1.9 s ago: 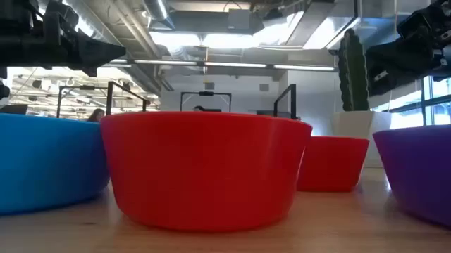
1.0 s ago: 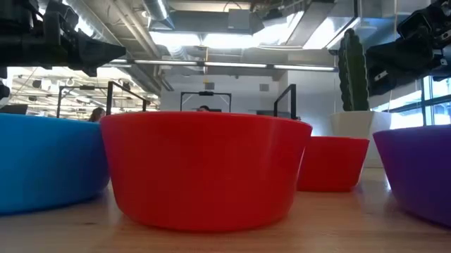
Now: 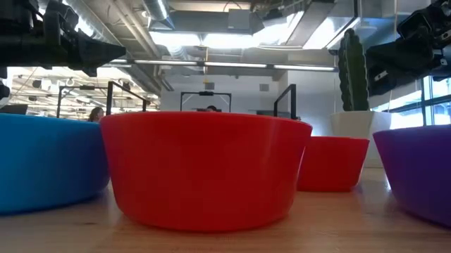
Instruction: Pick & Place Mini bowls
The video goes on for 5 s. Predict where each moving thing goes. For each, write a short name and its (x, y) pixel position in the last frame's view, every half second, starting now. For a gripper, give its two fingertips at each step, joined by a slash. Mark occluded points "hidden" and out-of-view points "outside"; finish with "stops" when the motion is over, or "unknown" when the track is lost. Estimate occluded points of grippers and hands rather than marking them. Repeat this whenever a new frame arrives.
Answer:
robot's left gripper: (124, 52)/(124, 52) (124, 52)/(124, 52) (124, 52)/(124, 52) (124, 52)/(124, 52) (124, 52)/(124, 52) (124, 52)/(124, 52) (124, 52)/(124, 52) (124, 52)/(124, 52) (123, 40)/(123, 40) (125, 54)/(125, 54) (125, 52)/(125, 52)
robot's right gripper: (365, 49)/(363, 50) (365, 49)/(363, 50) (365, 49)/(363, 50) (365, 49)/(363, 50) (365, 49)/(363, 50) (365, 49)/(363, 50) (365, 49)/(363, 50) (365, 49)/(363, 50) (362, 50)/(361, 52) (351, 50)/(351, 50) (350, 50)/(349, 52)

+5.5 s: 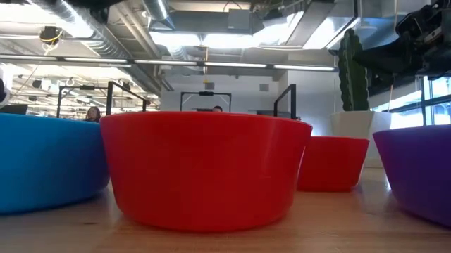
small blue bowl: hidden hidden hidden hidden hidden hidden hidden hidden (99, 43) (101, 50) (137, 23)
robot's left gripper: outside (125, 8)/(125, 8) (69, 53)/(66, 52) (98, 64)/(90, 60) (107, 96)/(91, 97) (100, 129)/(85, 132) (95, 145)/(81, 148) (85, 148)/(84, 148) (111, 85)/(111, 85) (115, 68)/(115, 68) (139, 16)/(139, 16)

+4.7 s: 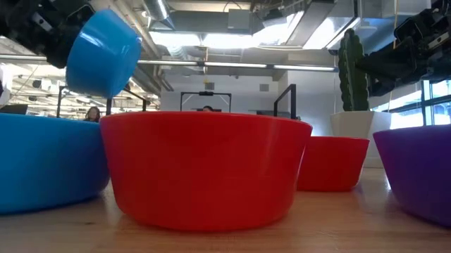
small blue bowl: (103, 54) (159, 2) (187, 70) (176, 87) (166, 104) hidden hidden hidden hidden hidden hidden
robot's left gripper: (117, 70)/(117, 70) (152, 5)/(152, 5) (175, 68)/(175, 68) (164, 102)/(164, 102) (154, 103)/(154, 103) (154, 103)/(154, 103) (158, 115)/(158, 115) (154, 125)/(154, 125) (152, 125)/(154, 126) (152, 124)/(155, 126) (158, 116)/(157, 118)

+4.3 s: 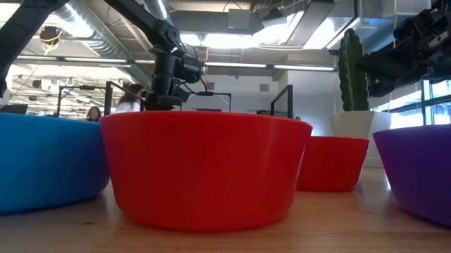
robot's left gripper: (151, 124)/(155, 126) (156, 123)/(156, 125) (166, 98)/(165, 97) (163, 114)/(160, 114) (156, 126)/(152, 127) (154, 127)/(154, 127) (154, 127)/(153, 127) (159, 117)/(156, 118) (158, 34)/(154, 30) (133, 9)/(132, 9) (117, 29)/(117, 29)
robot's right gripper: (353, 62)/(351, 63) (353, 62)/(351, 63) (353, 62)/(351, 63) (353, 61)/(351, 62) (353, 61)/(351, 62) (353, 61)/(351, 62) (353, 61)/(351, 62) (353, 61)/(351, 62) (353, 61)/(351, 62) (350, 56)/(349, 57) (350, 45)/(349, 45)

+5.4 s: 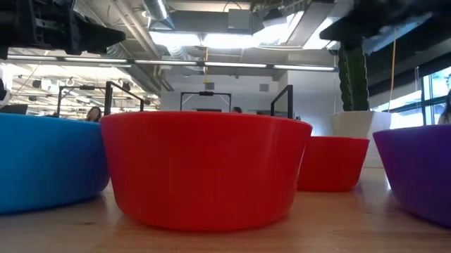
robot's left gripper: (124, 37)/(123, 37) (124, 40)/(123, 40) (124, 41)/(123, 41) (124, 41)/(123, 41) (124, 42)/(123, 42) (124, 42)/(123, 42) (124, 42)/(123, 42) (123, 46)/(123, 46) stops
robot's right gripper: (303, 42)/(303, 42) (232, 93)/(229, 95) (234, 127)/(231, 129) (228, 130)/(228, 129) (234, 134)/(233, 135) (240, 145)/(239, 145) (229, 139)/(229, 139) (229, 138)/(227, 137) (233, 156)/(232, 154) (216, 136)/(214, 135) (216, 134)/(212, 132)

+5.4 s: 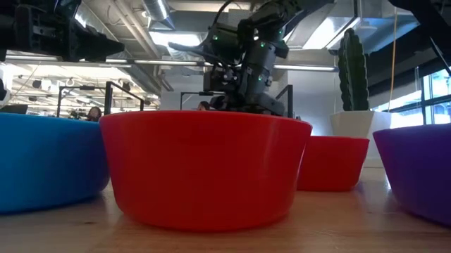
small red bowl: hidden hidden (230, 111) (217, 91) (205, 103) hidden hidden hidden hidden hidden hidden
robot's right gripper: (219, 149)/(215, 147) (219, 149)/(217, 148) (213, 122)/(213, 122) (199, 74)/(199, 74) (207, 105)/(207, 105) (207, 124)/(207, 124) (208, 125)/(210, 125) (211, 80)/(214, 81) outside outside outside

